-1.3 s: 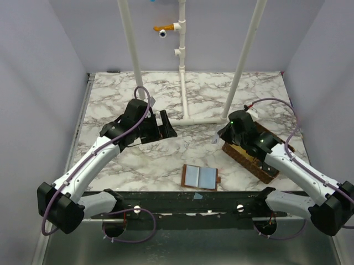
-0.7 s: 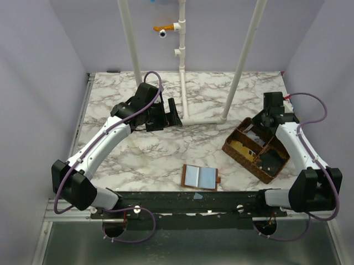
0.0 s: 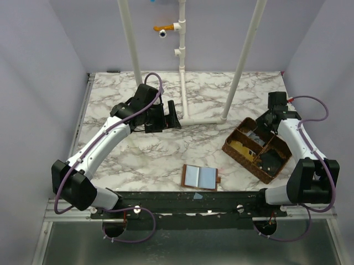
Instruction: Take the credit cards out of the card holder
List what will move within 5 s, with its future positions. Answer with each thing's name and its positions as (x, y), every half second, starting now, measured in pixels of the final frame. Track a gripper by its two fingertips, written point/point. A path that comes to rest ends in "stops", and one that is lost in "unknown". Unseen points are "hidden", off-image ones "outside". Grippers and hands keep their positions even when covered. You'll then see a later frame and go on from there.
brown leather card holder: (200, 177) (200, 177) (200, 177) (200, 177) (200, 177) (200, 178) (192, 173) (187, 169) (185, 167) (189, 168) (189, 168)
robot's left gripper: (163, 130)/(180, 126) (162, 133)/(180, 129) (164, 145)/(181, 140) (169, 167)/(186, 164) (181, 172)/(191, 170) (188, 175)/(189, 174) (179, 169)/(179, 169) (171, 164)/(171, 164) (174, 164)/(174, 163) (182, 162)/(186, 161) (191, 162)/(191, 162)
robot's right gripper: (257, 125)/(258, 127) (249, 120)/(261, 133) (229, 121)/(245, 131) (215, 145)/(233, 152) (212, 167)/(229, 172) (208, 169)/(224, 175) (197, 165)/(212, 171) (190, 161)/(205, 167) (197, 163)/(200, 164) stops

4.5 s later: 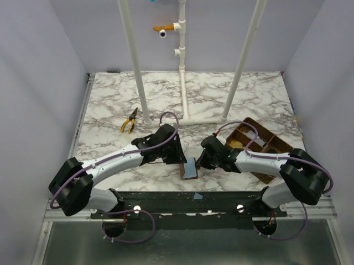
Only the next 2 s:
robot's left gripper: (182, 162)/(187, 161) (191, 162)/(191, 162) (191, 166)/(191, 166) (186, 152)/(191, 151) (155, 141)/(173, 140)
robot's right gripper: (196, 163)/(197, 163) (198, 164)/(198, 164) (200, 161)/(201, 161) (196, 142)/(210, 148) (198, 135)/(214, 140)

